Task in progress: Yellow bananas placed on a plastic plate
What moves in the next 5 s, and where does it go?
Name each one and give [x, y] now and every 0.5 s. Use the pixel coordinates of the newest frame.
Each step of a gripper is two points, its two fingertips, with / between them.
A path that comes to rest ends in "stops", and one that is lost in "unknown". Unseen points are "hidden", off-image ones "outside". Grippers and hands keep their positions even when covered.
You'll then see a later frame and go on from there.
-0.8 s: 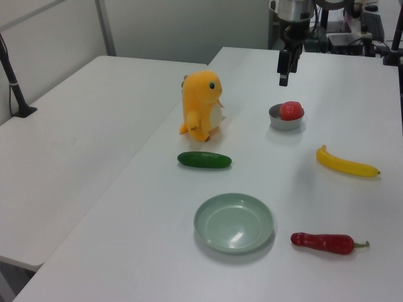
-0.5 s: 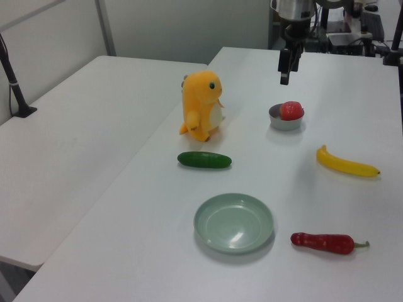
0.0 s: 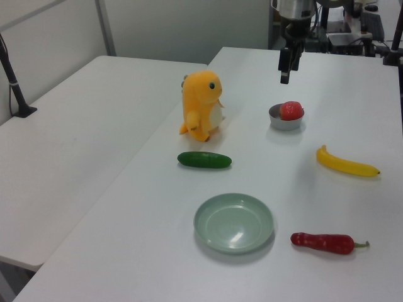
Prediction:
yellow banana: [346, 165] [346, 165] [346, 165] [346, 165] [346, 165] [346, 165] [344, 163] [338, 161] [325, 150] [298, 131] [269, 145]
gripper: [294, 71]/[285, 83] [295, 81]/[287, 94] [321, 98]/[314, 113] [345, 122]/[339, 138] [342, 136]/[335, 152] [336, 149]/[329, 165] [336, 159]/[331, 169] [332, 162]/[330, 167] [318, 152]/[315, 156] [290, 128]/[286, 131] [260, 140]/[255, 143]

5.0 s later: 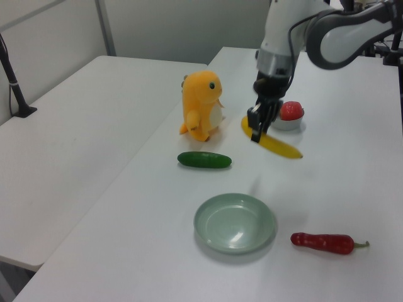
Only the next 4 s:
yellow banana: [270, 142] [246, 186] [236, 214] [226, 226] stops
gripper: [261, 138]/[256, 141] [236, 180]/[230, 183] [226, 207]/[219, 211] [230, 193]/[209, 206] [240, 152]/[219, 163] [276, 109]/[266, 127] [296, 79]/[285, 95] [295, 71]/[280, 82] [294, 77]/[279, 88]

